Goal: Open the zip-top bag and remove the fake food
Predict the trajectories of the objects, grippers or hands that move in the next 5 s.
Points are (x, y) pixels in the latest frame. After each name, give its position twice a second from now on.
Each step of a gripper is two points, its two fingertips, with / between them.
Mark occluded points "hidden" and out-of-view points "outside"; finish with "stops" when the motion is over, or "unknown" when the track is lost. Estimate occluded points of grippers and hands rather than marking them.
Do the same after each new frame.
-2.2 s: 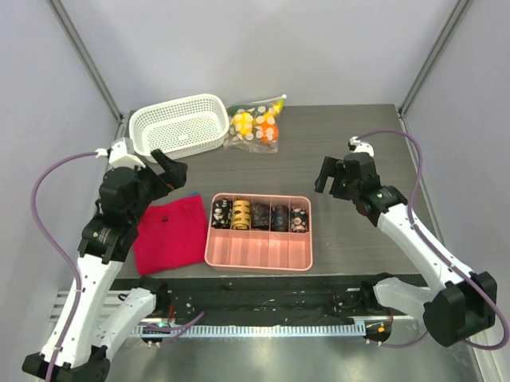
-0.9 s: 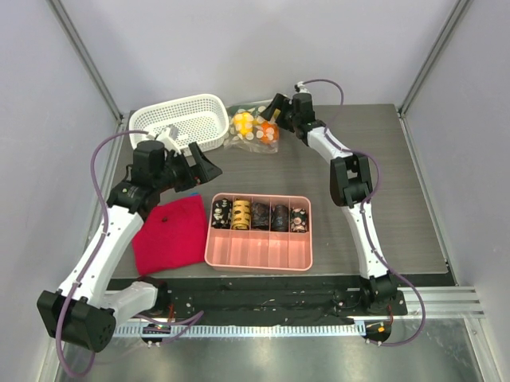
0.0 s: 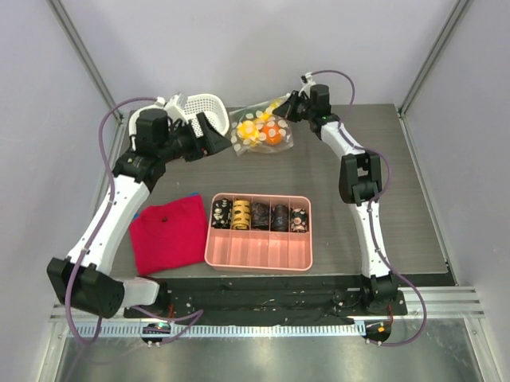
clear polka-dot zip-top bag: (261, 127) (280, 131) (279, 151) (281, 158) (282, 161) (278, 161) (274, 161) (265, 158) stops
yellow toy banana: (267, 114) (269, 137) (272, 158) (275, 165) (276, 168) (275, 170) (272, 171) (260, 167) stops
green toy cucumber: (252, 119) (263, 134) (262, 151) (264, 158) (262, 161) (259, 162) (255, 163) (248, 159) stops
toy orange: (273, 133) (289, 142) (294, 159) (298, 165) (300, 168) (297, 167) (294, 166) (285, 158) stops
yellow toy pepper: (248, 131) (274, 149) (278, 169) (283, 177) (287, 181) (284, 181) (281, 181) (268, 174) stops
robot's left gripper: (212, 148)/(231, 142) (235, 118)/(250, 116) (248, 111)/(261, 115) (257, 115)/(265, 122) (269, 119)/(273, 127) (286, 130)/(286, 133) (271, 127)/(271, 128) (271, 122)/(271, 122) (272, 128)/(272, 128) (270, 129)/(270, 129) (266, 125)/(271, 133)
robot's right gripper: (273, 113)/(273, 113) (272, 117)/(272, 116) (273, 137)/(273, 136) (276, 149)/(276, 149) (278, 152)/(278, 152) (278, 153)/(278, 152) (282, 158)/(285, 146) (275, 143)/(284, 126) (266, 138)/(272, 121) (264, 138)/(266, 129) (264, 133)/(264, 133)

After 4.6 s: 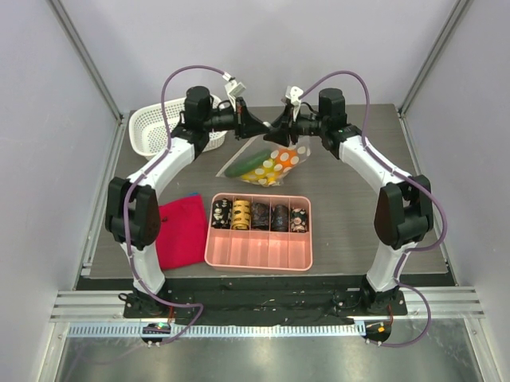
clear polka-dot zip-top bag: (265, 158) (265, 158) (265, 158) (261, 157) (263, 152) (265, 151) (273, 145) (270, 148) (269, 151) (271, 150) (271, 144)
yellow toy banana: (261, 170) (259, 169) (260, 169) (255, 166) (257, 166) (263, 168) (266, 160) (263, 164) (262, 166) (264, 166) (268, 161)
green toy cucumber: (248, 163) (247, 163) (247, 163) (242, 157) (243, 156) (251, 160) (259, 149) (257, 151) (256, 155) (258, 154) (260, 152)
robot's left gripper: (270, 129)/(270, 130) (267, 125)/(270, 131) (267, 126)/(268, 128) (262, 124)/(262, 124) (252, 129)/(252, 130) (228, 171)/(228, 171) (217, 156)/(227, 157) (237, 120)/(242, 124) (249, 125)/(254, 130) (251, 121)/(255, 125) (259, 133)/(259, 133)
robot's right gripper: (264, 137)/(266, 130) (264, 133)/(264, 133) (263, 135)/(264, 135) (259, 131)/(259, 131) (264, 123)/(265, 123) (275, 115)/(275, 114) (279, 113)/(279, 112) (277, 117)/(277, 117) (276, 121)/(276, 121) (275, 122)/(275, 122) (273, 116)/(273, 116)

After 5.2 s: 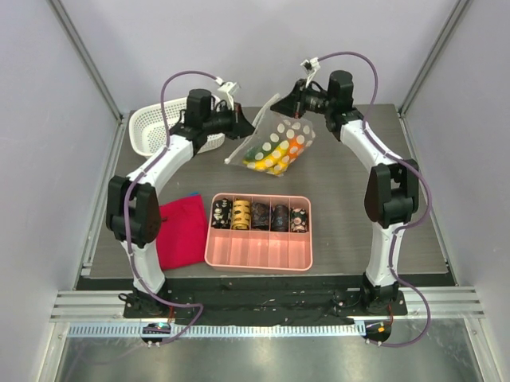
clear polka-dot zip-top bag: (272, 139) (272, 145) (272, 149) (272, 151) (282, 147) (283, 157) (282, 157) (279, 157) stops
yellow toy banana: (271, 158) (273, 163) (276, 164) (277, 167) (294, 165) (298, 169) (294, 168) (287, 165) stops
green toy cucumber: (261, 150) (264, 158) (266, 163) (265, 167) (283, 162) (287, 170) (283, 169) (278, 168) hidden hidden hidden
toy orange: (293, 146) (292, 145) (278, 148) (266, 157) (288, 152) (292, 158) (291, 158) (286, 158) (279, 158) (274, 158) (281, 162)
yellow toy pepper: (276, 166) (276, 168) (271, 173) (267, 181) (295, 173) (302, 173) (299, 171) (294, 169) (292, 169) stops
robot's left gripper: (257, 131)/(257, 131) (256, 142)/(256, 142) (265, 136)/(265, 136) (268, 137)/(268, 137) (255, 143)/(258, 142) (257, 134)/(259, 133) (272, 154)/(275, 151) (269, 171)/(279, 167) (273, 183)/(287, 178) (277, 178)/(288, 171) (274, 170)/(275, 169)
robot's right gripper: (271, 108)/(272, 107) (270, 126)/(293, 125) (271, 135)/(296, 136) (285, 146)/(287, 146) (288, 135)/(288, 135) (277, 146)/(277, 146) (276, 145)/(276, 145) (267, 140)/(268, 140) (267, 144)/(267, 144) (261, 146)/(262, 146) (264, 154)/(264, 154)

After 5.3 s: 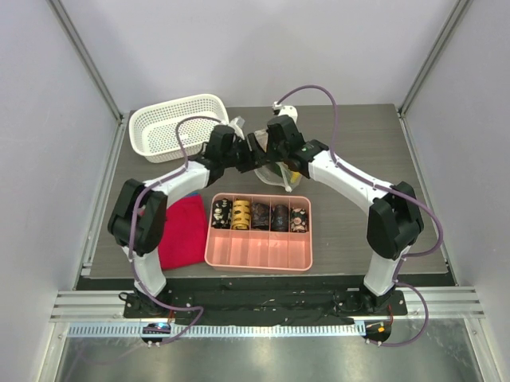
clear polka-dot zip-top bag: (279, 161) (277, 162) (276, 159) (276, 161) (276, 162) (272, 162) (270, 159) (262, 160) (253, 157) (256, 153) (258, 153)
yellow toy banana: (288, 169) (287, 169) (280, 169) (275, 169) (272, 169) (269, 169) (267, 158) (260, 121) (234, 102) (196, 87) (188, 108)
green toy cucumber: (276, 169) (271, 169) (269, 167) (267, 168) (265, 169) (261, 169) (264, 165) (259, 165) (253, 163) (254, 158) (256, 158)
toy orange: (286, 165) hidden hidden hidden hidden (284, 166) (282, 167) (273, 168) (262, 168) stops
yellow toy pepper: (292, 174) (288, 175) (284, 172) (288, 177) (290, 181) (283, 182) (275, 184) (258, 183) (252, 182) stops
robot's left gripper: (263, 165)/(273, 161) (270, 164)/(277, 157) (268, 161)/(277, 151) (279, 151)/(286, 145) (283, 150)/(286, 147) (277, 152)/(282, 150) (273, 140)/(277, 139) (268, 96)/(272, 95) (246, 83)/(246, 80) (182, 73)/(181, 70) (174, 99)/(174, 94)
robot's right gripper: (270, 152)/(270, 152) (265, 151)/(265, 151) (262, 148)/(263, 148) (255, 154)/(255, 154) (256, 154)/(256, 154) (271, 145)/(271, 145) (282, 140)/(283, 140) (271, 151)/(271, 151) (276, 150)/(276, 150) (278, 150)/(278, 150) (281, 151)/(282, 151)

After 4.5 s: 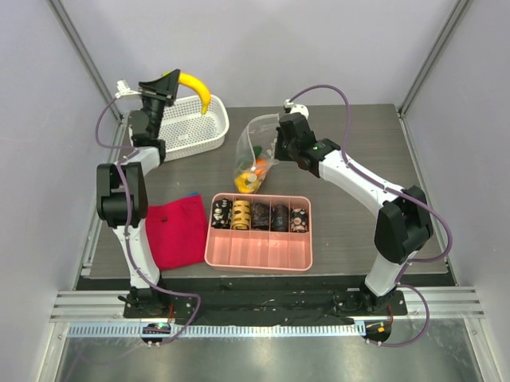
clear polka-dot zip-top bag: (257, 153) (258, 153) (259, 151) (263, 149) (260, 153) (257, 156) (262, 148) (264, 148) (265, 151) (265, 150) (262, 143)
yellow toy banana: (192, 87) (187, 110) (182, 127) (185, 134) stops
green toy cucumber: (255, 158) (256, 158) (255, 156) (262, 154) (260, 156) (257, 153) (259, 149) (256, 152) (255, 157) (256, 155) (259, 146)
toy orange: (260, 168) (261, 168) (262, 166) (272, 165) (273, 165) (270, 163) (273, 151) (273, 148) (276, 150) stops
yellow toy pepper: (247, 182) (249, 182) (253, 182) (264, 180) (263, 180) (265, 181) (272, 168) (274, 167) (276, 169) (277, 166) (275, 161)
robot's left gripper: (179, 73)/(178, 70) (173, 99)/(174, 95) (170, 131)/(178, 113) (241, 112)/(249, 108) (262, 132)/(265, 131) (262, 123)/(269, 120) (256, 149)/(267, 147) (253, 160)/(263, 157) (254, 160)/(267, 157) (256, 158)/(262, 157) (261, 139)/(267, 135)
robot's right gripper: (278, 150)/(279, 150) (281, 151)/(282, 151) (282, 146)/(282, 146) (276, 135)/(276, 135) (271, 134)/(272, 134) (266, 133)/(267, 133) (264, 124)/(265, 124) (258, 130)/(258, 129) (257, 133)/(257, 133) (262, 135)/(263, 135) (262, 138)/(263, 138)

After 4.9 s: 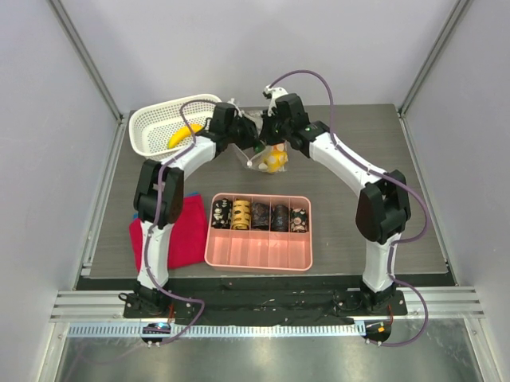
clear polka-dot zip-top bag: (262, 143) (260, 142) (253, 132) (254, 125) (265, 135) (277, 129) (283, 130) (294, 141) (300, 147) (292, 147) (284, 149)
green toy cucumber: (258, 146) (261, 146) (260, 138) (266, 132) (272, 139) (246, 123) (215, 111) (204, 117) (208, 127) (213, 131) hidden
toy orange: (278, 148) (275, 151) (264, 137) (259, 118) (261, 134) (271, 133) (278, 137) (294, 145) (303, 151) (294, 151) (284, 153)
yellow toy pepper: (275, 161) (273, 162) (262, 152) (263, 146) (266, 156) (269, 152) (275, 156) (302, 165) (317, 168) (309, 169) (298, 171)
robot's left gripper: (260, 142)/(266, 138) (263, 145)/(267, 139) (258, 131)/(261, 123) (267, 135)/(268, 127) (274, 152)/(276, 147) (270, 154)/(273, 153) (213, 123)/(217, 117) (200, 128)/(205, 122) (196, 142)/(206, 130) (254, 120)/(257, 118) (284, 140)/(284, 140)
robot's right gripper: (261, 137)/(261, 137) (273, 142)/(273, 142) (270, 133)/(271, 133) (284, 124)/(284, 123) (299, 117)/(299, 117) (307, 122)/(307, 122) (310, 125)/(311, 125) (309, 119)/(309, 119) (306, 123)/(307, 123) (295, 125)/(295, 125) (284, 125)/(284, 125)

